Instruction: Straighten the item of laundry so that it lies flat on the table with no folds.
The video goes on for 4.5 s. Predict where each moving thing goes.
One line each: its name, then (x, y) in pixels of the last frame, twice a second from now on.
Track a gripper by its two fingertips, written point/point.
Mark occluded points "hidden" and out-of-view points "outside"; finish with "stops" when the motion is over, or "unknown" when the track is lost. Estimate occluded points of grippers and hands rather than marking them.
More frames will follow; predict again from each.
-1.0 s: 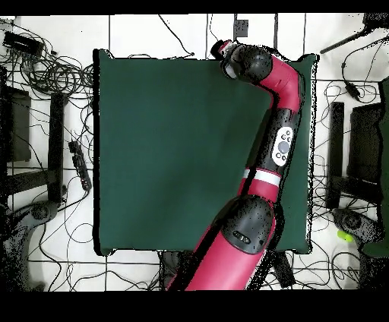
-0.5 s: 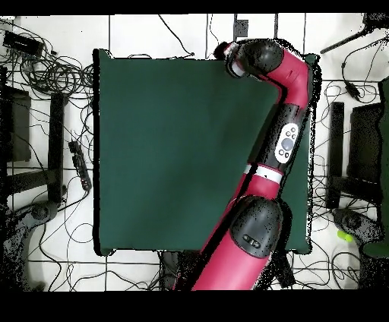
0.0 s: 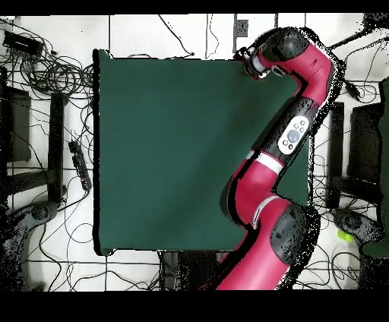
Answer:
gripper: (243, 70)/(243, 70) (248, 67)/(248, 67) (249, 35)/(249, 35) (241, 5)/(241, 5) outside (232, 32)/(232, 32) (246, 96)/(246, 96) (250, 94)/(250, 94) (244, 85)/(244, 85) (239, 95)/(239, 95)

